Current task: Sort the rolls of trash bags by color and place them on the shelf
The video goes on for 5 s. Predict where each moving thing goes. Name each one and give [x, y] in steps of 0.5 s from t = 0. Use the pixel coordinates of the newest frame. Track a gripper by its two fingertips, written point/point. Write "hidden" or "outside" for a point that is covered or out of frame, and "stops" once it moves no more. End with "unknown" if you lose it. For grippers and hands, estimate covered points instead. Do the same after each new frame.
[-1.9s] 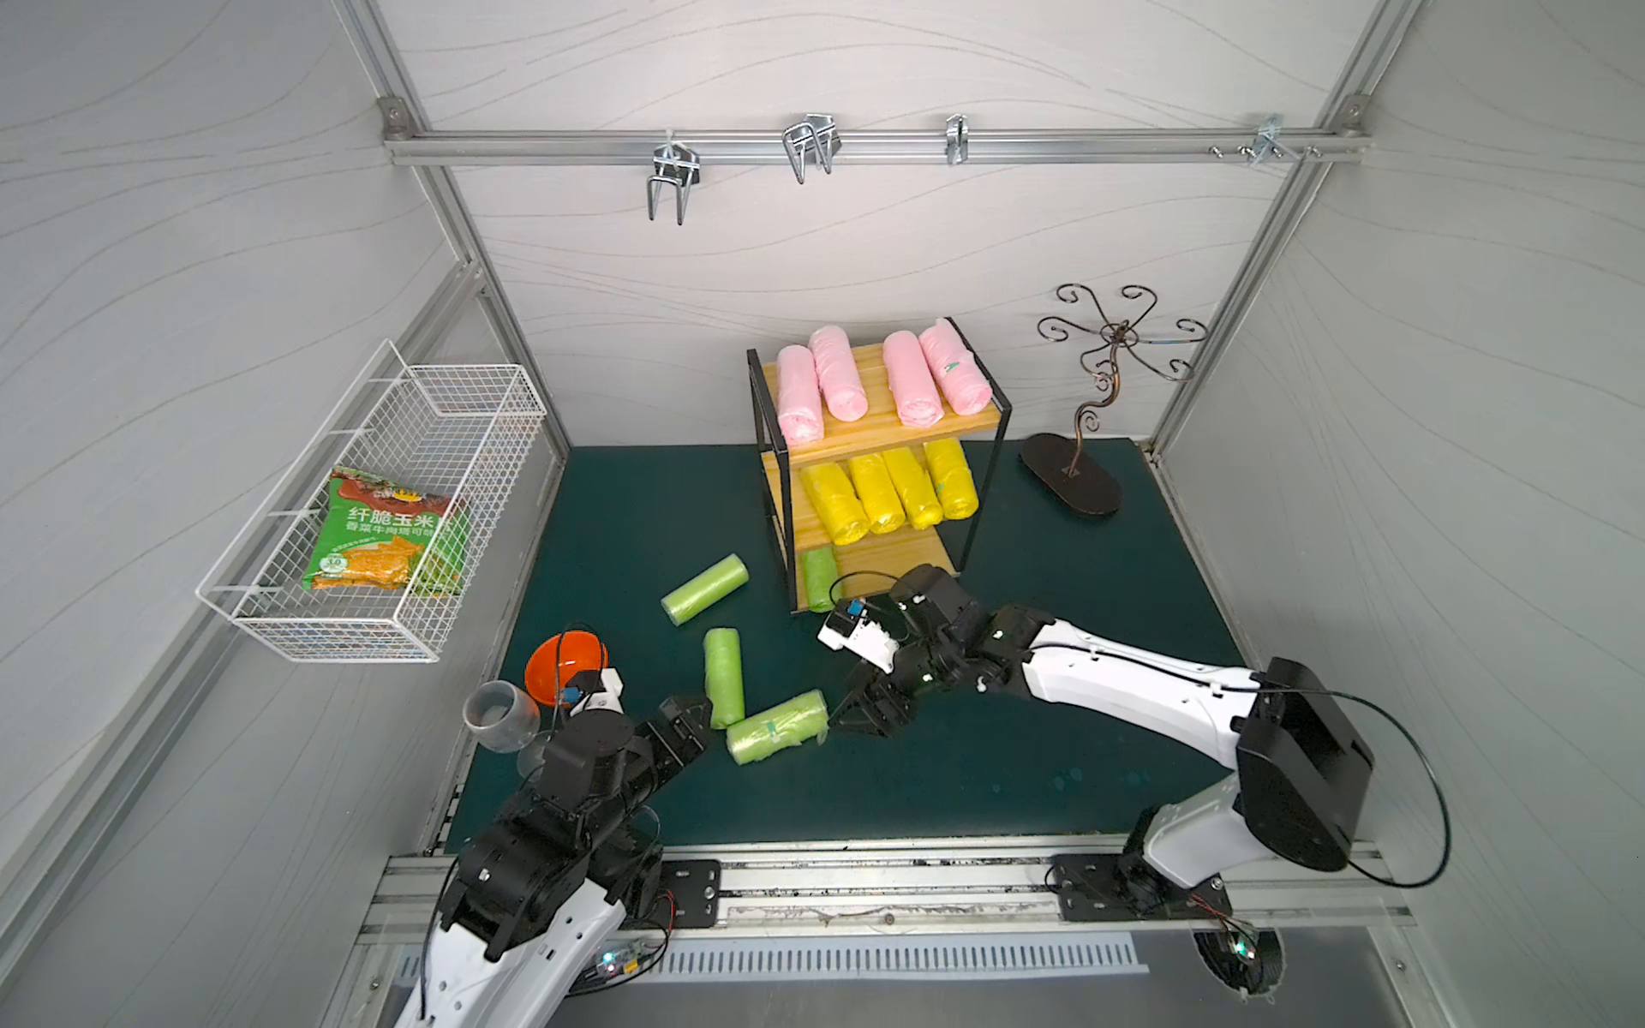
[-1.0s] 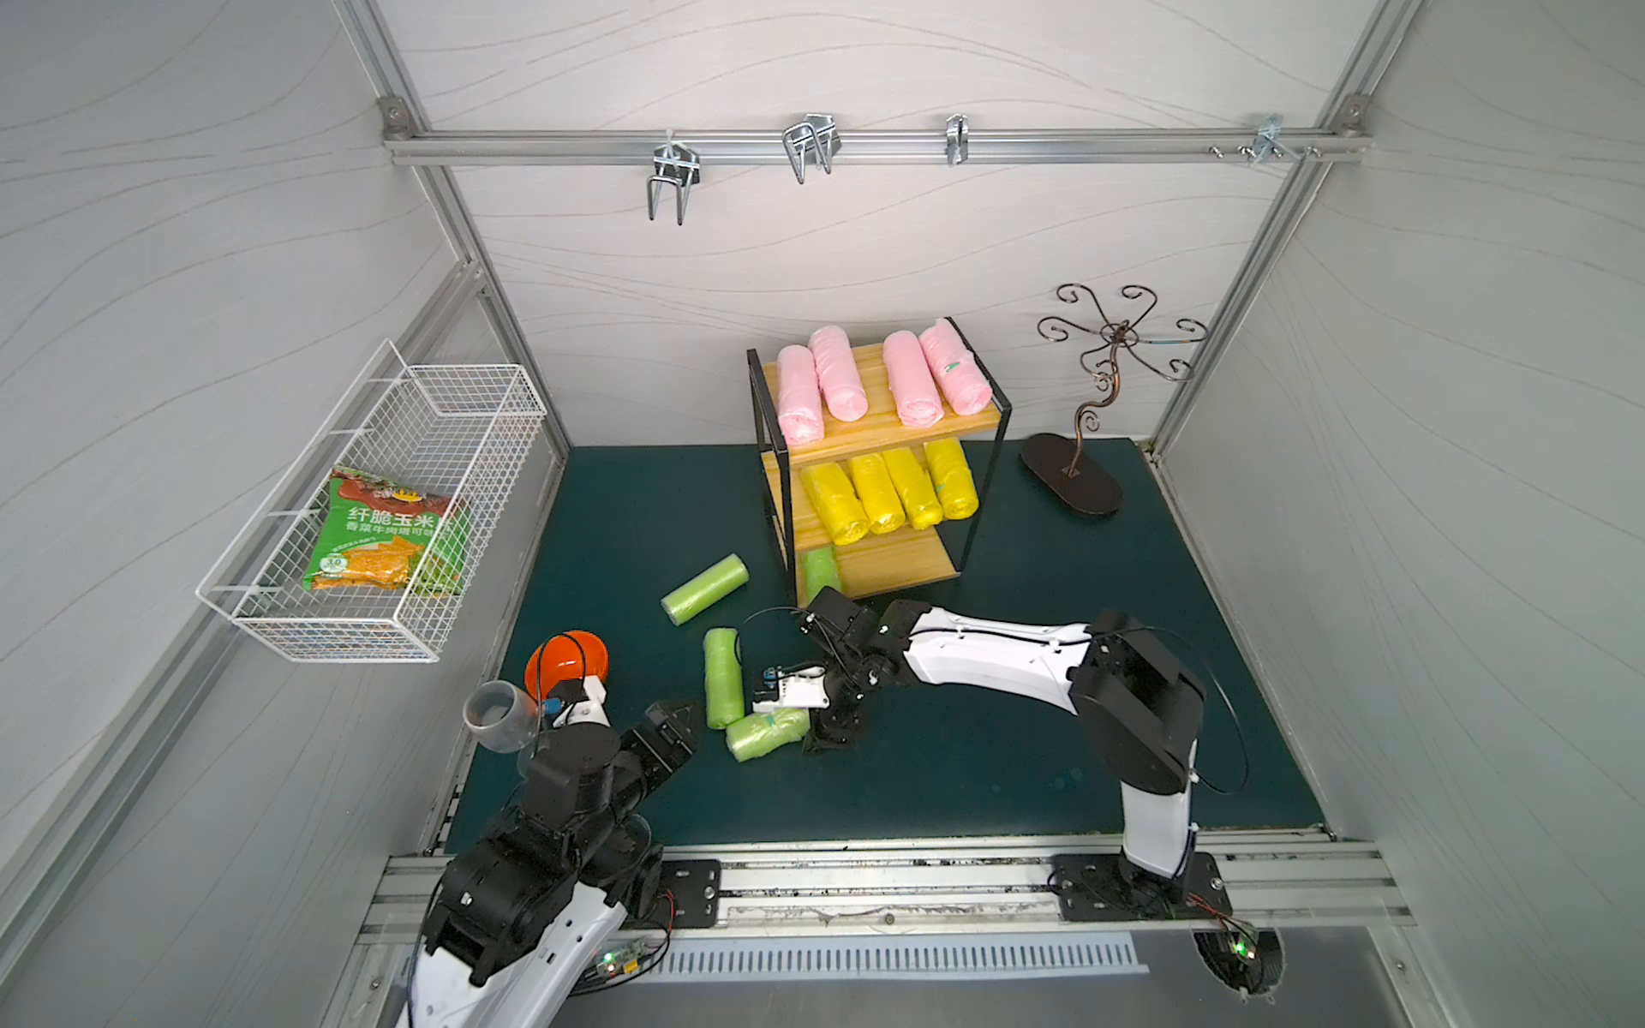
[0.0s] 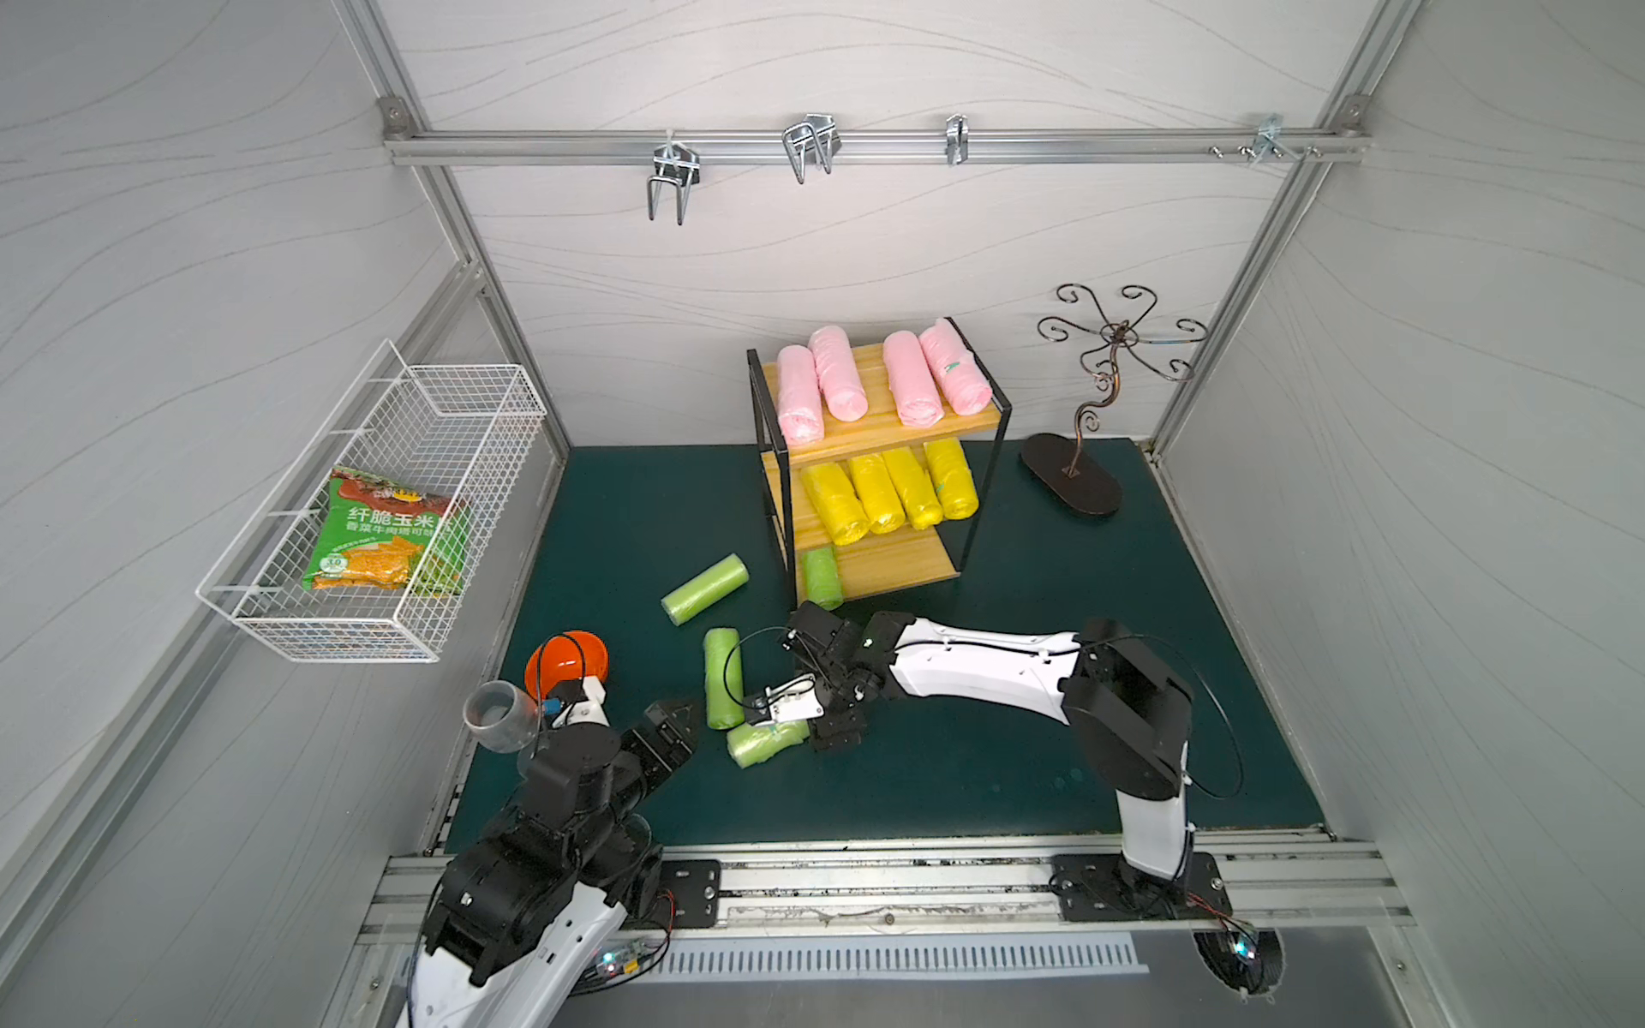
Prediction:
green trash bag roll: [776, 732] [776, 735] [776, 738] [790, 702] [830, 654] [874, 610] [885, 596] [871, 571] [858, 566] stops
robot's right gripper: [814, 745]/[800, 689] [809, 750]/[795, 698] [811, 743]/[806, 706] [822, 710]/[825, 698] [854, 702]/[862, 695] [882, 623]/[892, 623] [881, 620]/[890, 624] [856, 587]/[862, 593] [845, 581]/[850, 587] [848, 571]/[855, 580] [848, 575]/[866, 591]

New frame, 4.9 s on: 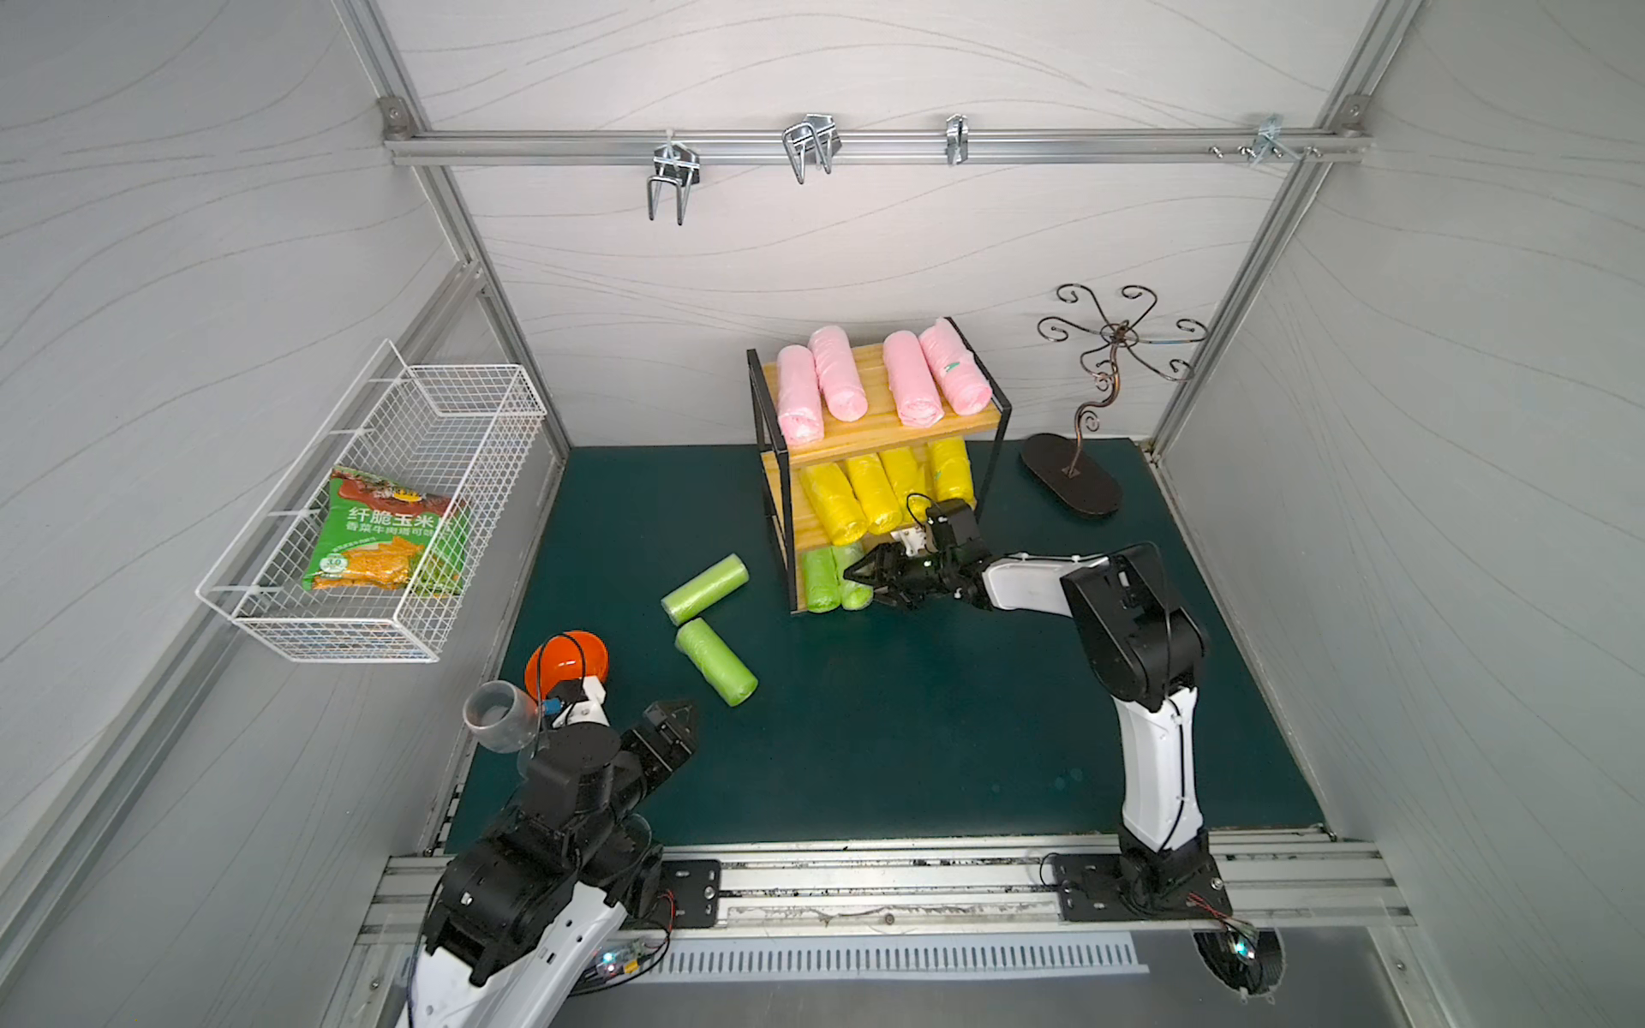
green trash bag roll: [717, 663] [717, 663] [717, 663] [717, 663] [717, 663] [717, 661] [748, 675] [791, 695] [807, 701] stops
robot's left gripper: [652, 741]/[695, 703] [653, 742]/[697, 703] [670, 750]/[717, 707] [704, 709]/[755, 671] [688, 686]/[734, 650] [701, 672]/[733, 649] [717, 675]/[731, 662] [785, 702]/[801, 689] [803, 703]/[832, 680] [743, 675]/[781, 648] [667, 719]/[707, 688]
robot's right gripper: [846, 574]/[862, 590] [858, 582]/[880, 597] [871, 616]/[897, 624] [894, 638]/[921, 633] [903, 659]/[931, 652] [907, 673]/[935, 665] [911, 684]/[940, 674] [914, 700]/[943, 682] [890, 728]/[923, 703] [846, 724]/[881, 698] [806, 756]/[841, 723]

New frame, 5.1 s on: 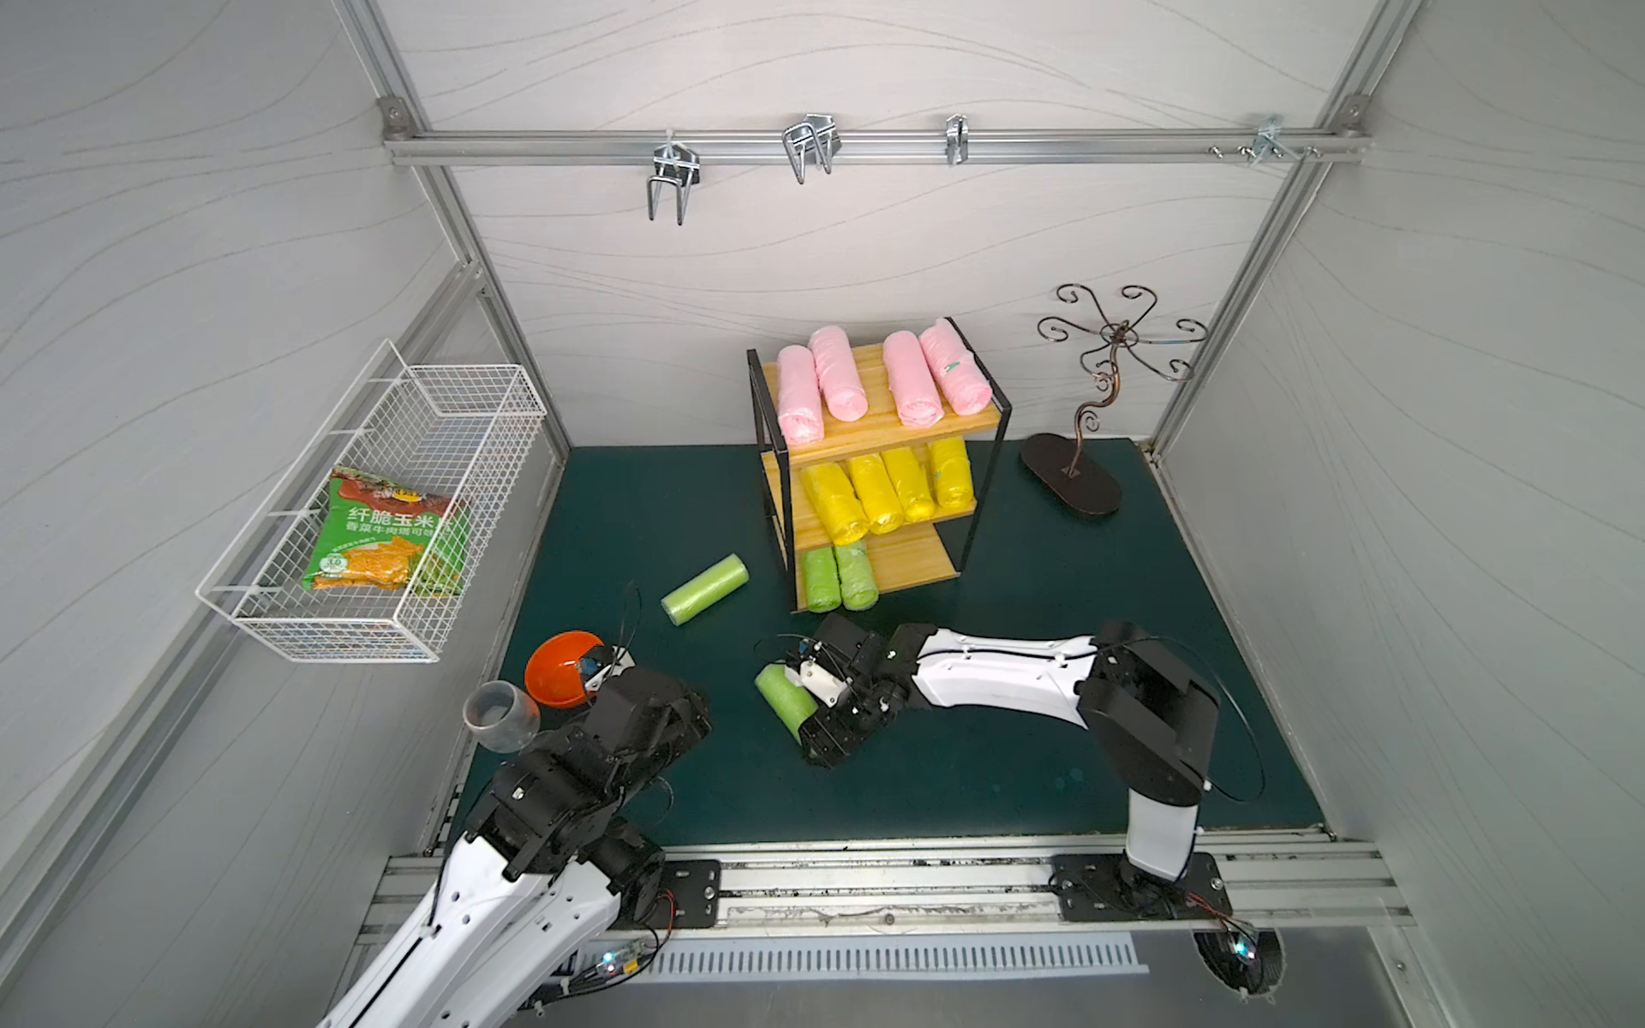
green trash bag roll: [797, 709] [791, 709] [799, 707] [902, 617] [907, 602] [898, 580] [892, 569] stops
robot's left gripper: [664, 725]/[705, 694] [659, 728]/[698, 696] [653, 736]/[692, 705] [654, 736]/[691, 705] [654, 737]/[691, 706] [654, 740]/[691, 709] [655, 740]/[693, 710] [656, 740]/[694, 711] [656, 741]/[694, 712] [661, 744]/[711, 712] [652, 680]/[707, 645]
robot's right gripper: [807, 761]/[841, 729] [798, 755]/[829, 731] [814, 744]/[831, 732] [894, 652]/[912, 653] [897, 634]/[913, 641] [884, 600]/[898, 607] [877, 591]/[891, 597] [880, 585]/[894, 589] [879, 587]/[900, 589] [881, 595]/[909, 595] [897, 612]/[932, 611]

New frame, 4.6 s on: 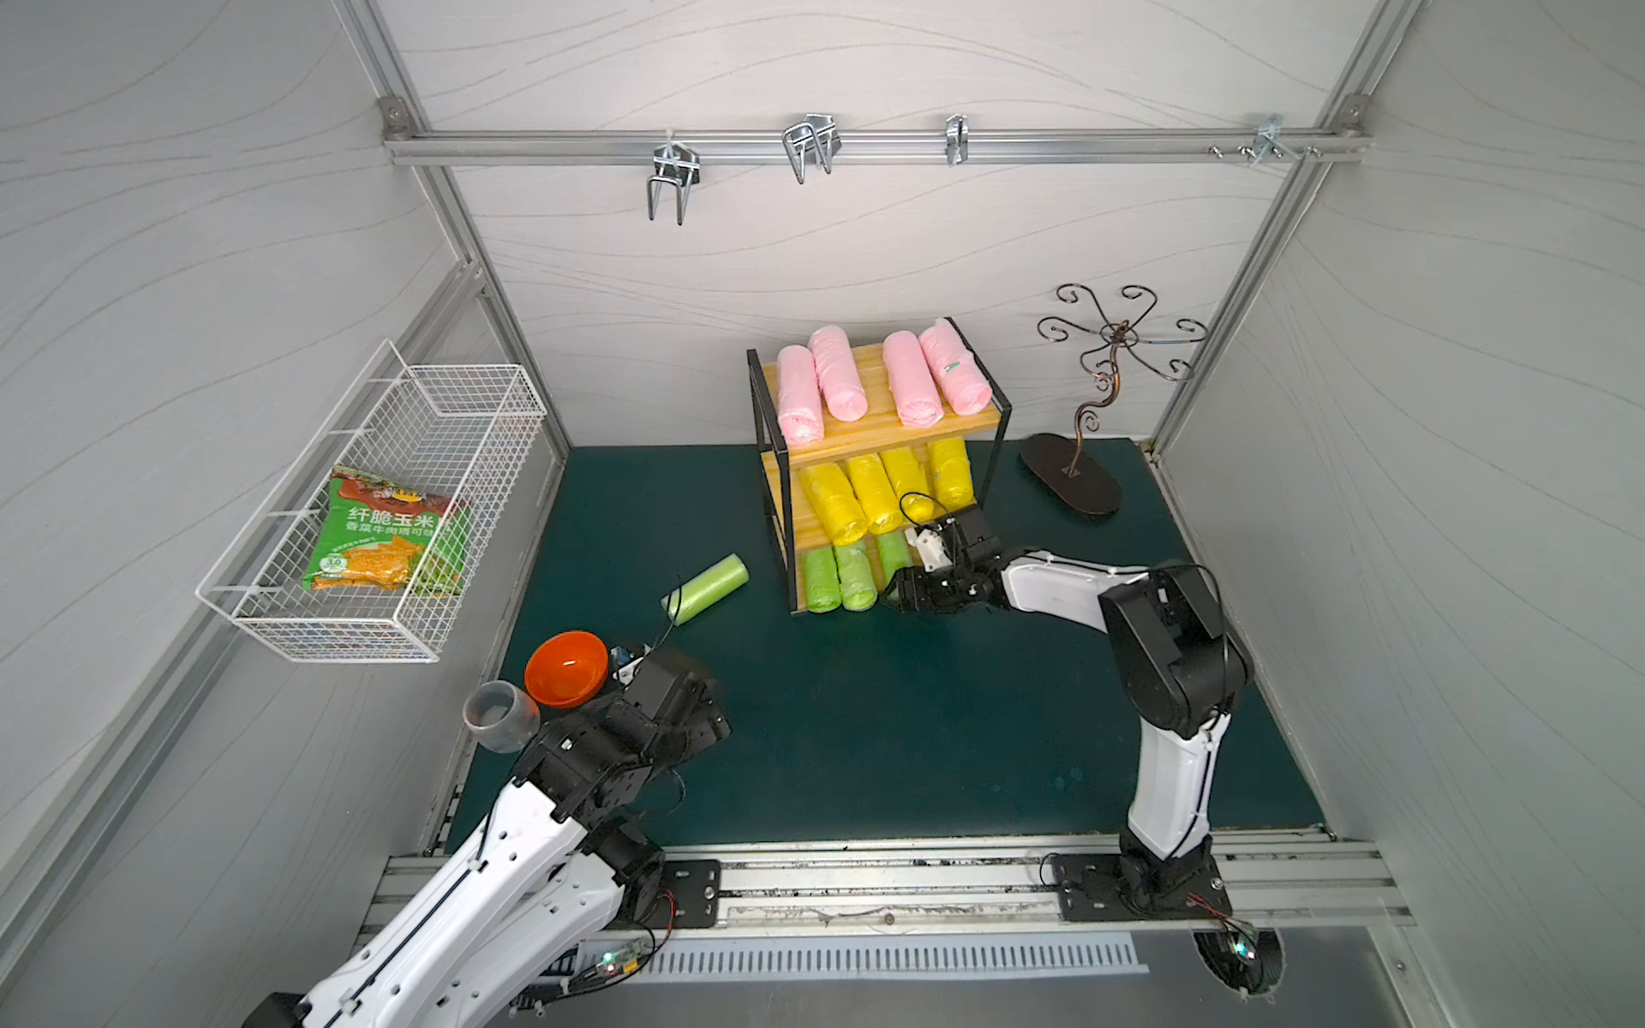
green trash bag roll: [704, 589] [704, 589] [704, 589] [704, 589] [709, 586] [715, 581] [727, 610] [779, 676] stops
robot's left gripper: [665, 738]/[718, 707] [647, 668]/[702, 633] [662, 620]/[714, 602] [666, 588]/[714, 585] [681, 589]/[726, 592] [708, 608]/[721, 608] [719, 659]/[738, 648] [790, 716]/[808, 703] [812, 715]/[831, 702] [778, 709]/[823, 682] [699, 703]/[740, 670]
robot's right gripper: [883, 598]/[912, 598] [904, 614]/[939, 613] [931, 601]/[966, 599] [953, 612]/[988, 606] [949, 640]/[983, 632] [947, 653]/[982, 644] [956, 660]/[995, 650] [959, 666]/[1000, 655] [948, 696]/[985, 680] [905, 729]/[942, 707] [834, 707]/[877, 683]

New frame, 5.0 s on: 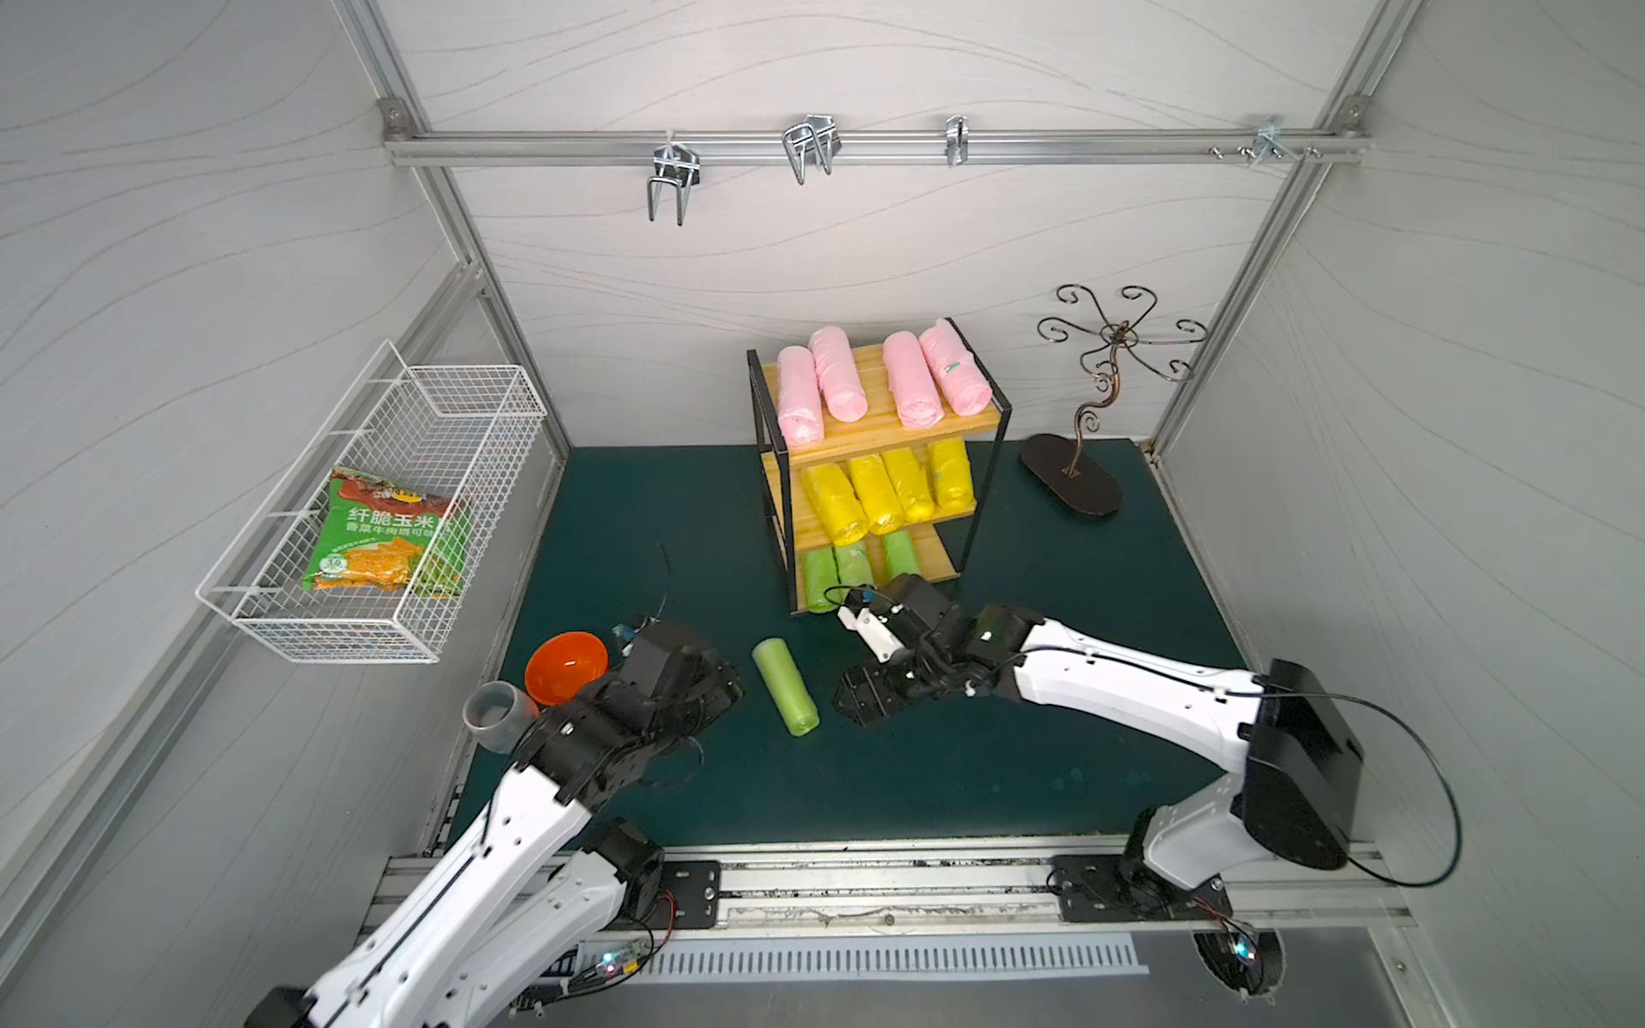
green trash bag roll: [786, 686] [786, 686] [779, 680] [783, 673] [880, 622] [937, 590] [942, 579] [933, 567] [930, 560] stops
robot's left gripper: [699, 703]/[740, 671] [647, 720]/[685, 685] [637, 732]/[672, 696] [634, 740]/[668, 705] stops
robot's right gripper: [834, 707]/[877, 683] [774, 739]/[818, 711] [776, 719]/[819, 692] [802, 704]/[816, 695] [871, 685]/[890, 678] [957, 632]/[976, 634] [932, 613]/[951, 614] [934, 611]/[952, 610] [934, 596]/[952, 595] [928, 597]/[946, 594] [912, 594]/[947, 584]

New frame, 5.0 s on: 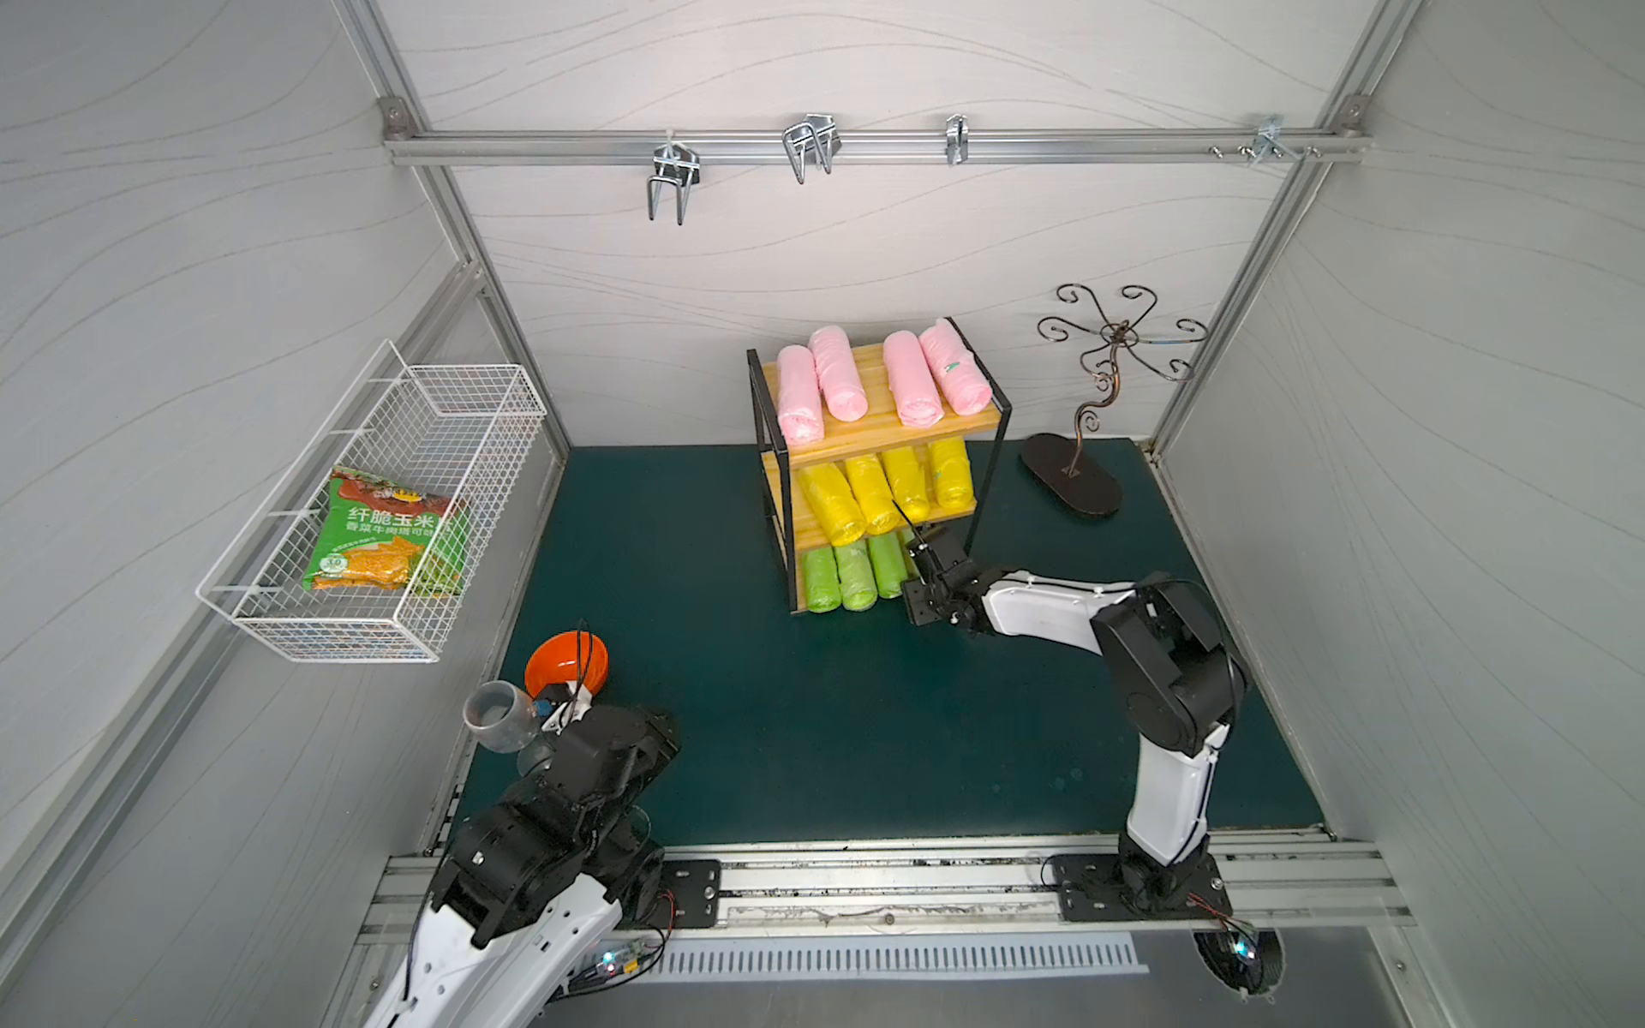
robot's left gripper: [637, 746]/[670, 713] [638, 746]/[670, 714] [638, 747]/[670, 714] [638, 747]/[670, 714] [638, 747]/[670, 714] [638, 747]/[670, 714] [638, 747]/[670, 714] [637, 746]/[673, 713] [637, 633]/[703, 613] [545, 575]/[623, 544] [564, 622]/[629, 593]
robot's right gripper: [912, 594]/[947, 584] [917, 590]/[962, 579] [952, 611]/[952, 611] [951, 623]/[951, 624] [956, 607]/[956, 608] [954, 600]/[954, 600] [951, 578]/[952, 578] [958, 602]/[961, 604] [995, 537]/[1050, 542] [1079, 536]/[1148, 543] [1074, 589]/[1132, 600]

